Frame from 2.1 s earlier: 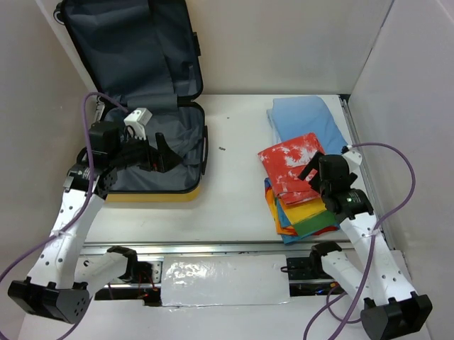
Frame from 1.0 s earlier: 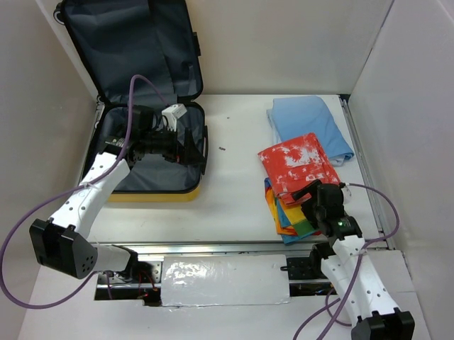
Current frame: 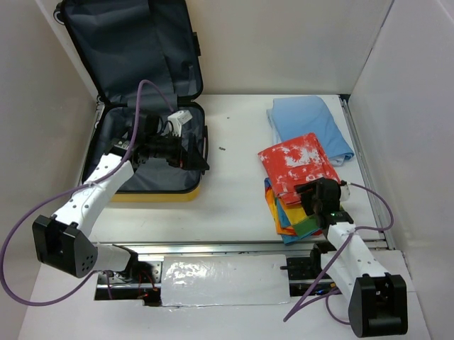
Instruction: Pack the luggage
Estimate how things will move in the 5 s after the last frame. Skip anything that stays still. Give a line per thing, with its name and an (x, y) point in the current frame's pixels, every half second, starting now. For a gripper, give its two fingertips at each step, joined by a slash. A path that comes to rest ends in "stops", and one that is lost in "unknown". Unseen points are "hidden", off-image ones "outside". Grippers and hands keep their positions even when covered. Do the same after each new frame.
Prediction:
red and white tie-dye garment: (299, 169) (297, 165) (288, 171) (278, 180) (277, 182) (278, 183) (279, 185) (229, 154) (173, 120) (153, 136) (150, 141)
robot's left gripper: (195, 162)/(209, 166) (215, 150)/(229, 153) (250, 148)/(263, 153) (254, 148)/(266, 156) (252, 164)/(264, 168) (257, 174)/(259, 174) (257, 172)/(259, 172) (235, 132)/(237, 132) (142, 119)/(145, 117) (122, 139)/(126, 137) (125, 139)/(130, 136)
robot's right gripper: (296, 186)/(302, 199) (297, 183)/(300, 187) (290, 188)/(293, 192) (287, 197)/(291, 200) (288, 199)/(291, 202) (286, 196)/(298, 209) (292, 203)/(295, 207) (280, 163)/(283, 166) (195, 130)/(200, 131) (171, 142)/(175, 143) (171, 141)/(178, 145)

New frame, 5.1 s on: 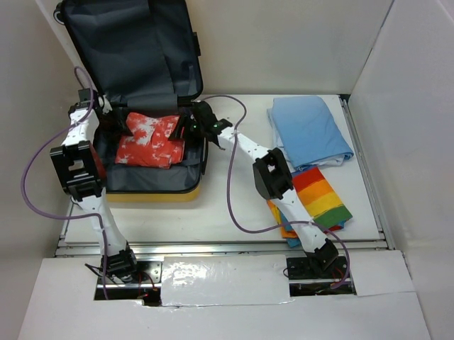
red and white tie-dye garment: (150, 141) (152, 143) (154, 143) (156, 144) (159, 142) (162, 141) (165, 140) stops
yellow suitcase with grey lining: (140, 100) (142, 101) (145, 101) (148, 102) (149, 101) (149, 100) (151, 100) stops
robot's left gripper: (121, 140)/(131, 135) (111, 121)/(128, 113) (113, 90)/(133, 85) (135, 122)/(153, 119) (138, 127)/(155, 124) (131, 132)/(148, 128) (133, 135)/(149, 130) (151, 125)/(168, 123) (228, 142)/(242, 148) (257, 165)/(270, 170) (251, 156)/(264, 162)
robot's right gripper: (169, 139)/(181, 145) (167, 137)/(184, 145) (166, 97)/(185, 103) (195, 117)/(217, 121) (202, 140)/(217, 143) (212, 143)/(214, 143) (220, 133)/(225, 135) (222, 118)/(241, 127) (304, 164)/(307, 167) (287, 200)/(289, 203) (265, 198)/(271, 200)

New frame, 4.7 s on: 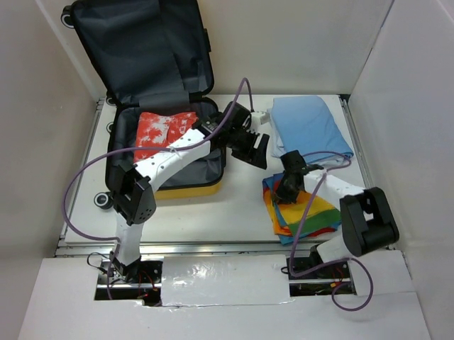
rainbow striped cloth: (300, 207) (294, 206) (293, 206) (287, 208) (280, 209) (277, 207) (272, 204) (270, 203) (271, 197) (267, 177) (210, 140)
robot's left gripper: (252, 161)/(265, 167) (261, 157)/(273, 164) (268, 172)/(280, 181) (267, 181)/(267, 181) (252, 186)/(252, 186) (248, 183)/(248, 183) (245, 180)/(245, 180) (242, 182)/(242, 182) (244, 181)/(244, 181) (247, 157)/(247, 157) (175, 127)/(175, 127)
robot's right gripper: (275, 200)/(278, 202) (269, 184)/(286, 191) (287, 192)/(307, 205) (289, 207)/(304, 227) (291, 206)/(303, 227) (299, 207)/(310, 230) (292, 210)/(300, 227) (291, 214)/(292, 217) (300, 207)/(300, 208) (303, 180)/(304, 181) (240, 115)/(240, 115)

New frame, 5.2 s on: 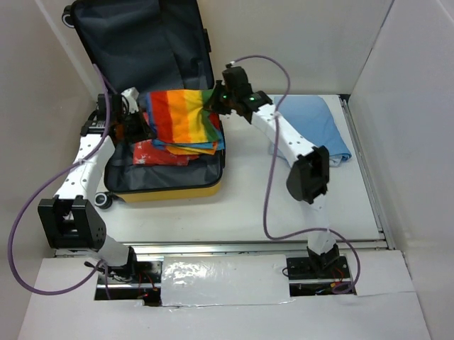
rainbow striped cloth: (182, 122) (169, 134) (167, 139) stops
light blue folded garment: (306, 132) (306, 132) (306, 132) (306, 132) (306, 132) (305, 132) (304, 131) (301, 133) (300, 146) (300, 153) (303, 165)
robot's left gripper: (155, 135)/(155, 135) (137, 145)/(137, 145) (130, 157)/(142, 150) (134, 124)/(134, 124) (156, 127)/(156, 127) (171, 108)/(176, 108) (188, 129)/(195, 130) (191, 133)/(197, 134) (217, 135)/(226, 138) (211, 133)/(221, 136) (201, 136)/(211, 139)
robot's right gripper: (206, 107)/(207, 108) (189, 124)/(190, 125) (182, 118)/(198, 125) (197, 106)/(197, 106) (248, 126)/(248, 126) (301, 157)/(314, 176) (298, 153)/(305, 170) (294, 158)/(294, 158) (306, 175)/(317, 195) (305, 113)/(306, 115) (278, 145)/(280, 147)

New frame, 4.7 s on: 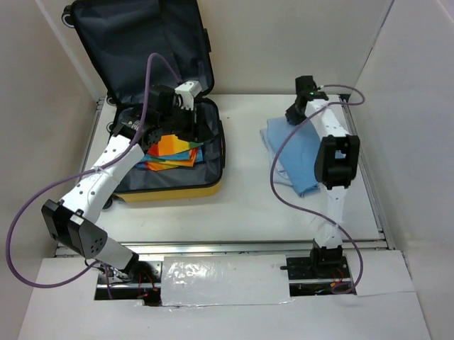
light blue folded garment: (300, 153) (304, 174) (310, 177) (313, 178) (313, 178) (308, 177) (287, 175) (284, 169) (280, 163) (279, 160) (283, 152)
robot's left gripper: (203, 133)/(214, 135) (208, 140)/(219, 143) (252, 179)/(268, 183) (261, 185)/(281, 182) (266, 187)/(281, 183) (273, 184)/(273, 184) (243, 172)/(243, 172) (240, 163)/(240, 163) (241, 158)/(241, 158) (241, 157)/(241, 157) (244, 144)/(244, 144)
robot's right gripper: (289, 121)/(291, 123) (279, 164)/(281, 165) (284, 148)/(295, 155) (309, 153)/(324, 165) (311, 158)/(327, 171) (310, 162)/(325, 176) (313, 171)/(327, 187) (313, 171)/(324, 190) (309, 166)/(316, 181) (310, 169)/(310, 169) (317, 160)/(318, 161)

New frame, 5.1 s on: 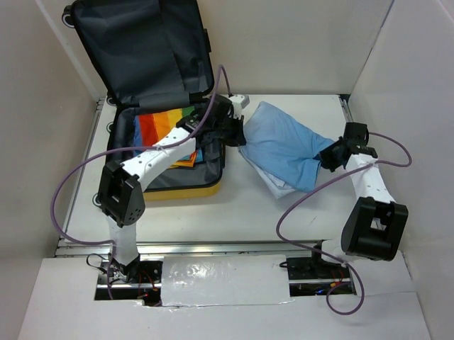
light blue folded garment: (284, 149) (230, 120) (187, 129) (164, 134) stops
robot's left gripper: (243, 141)/(243, 141) (189, 126)/(189, 126) (134, 140)/(134, 140) (128, 152)/(128, 152) (115, 147)/(132, 138) (101, 111)/(120, 104) (65, 55)/(84, 50) (95, 50)/(105, 48) (98, 52)/(98, 52) (75, 41)/(94, 38) (94, 56)/(94, 56)
robot's right gripper: (316, 159)/(317, 161) (274, 116)/(275, 117) (206, 114)/(207, 114) (195, 118)/(196, 119) (194, 113)/(212, 121) (212, 68)/(234, 73) (222, 105)/(243, 110) (227, 120)/(247, 125) (229, 126)/(249, 131) stops

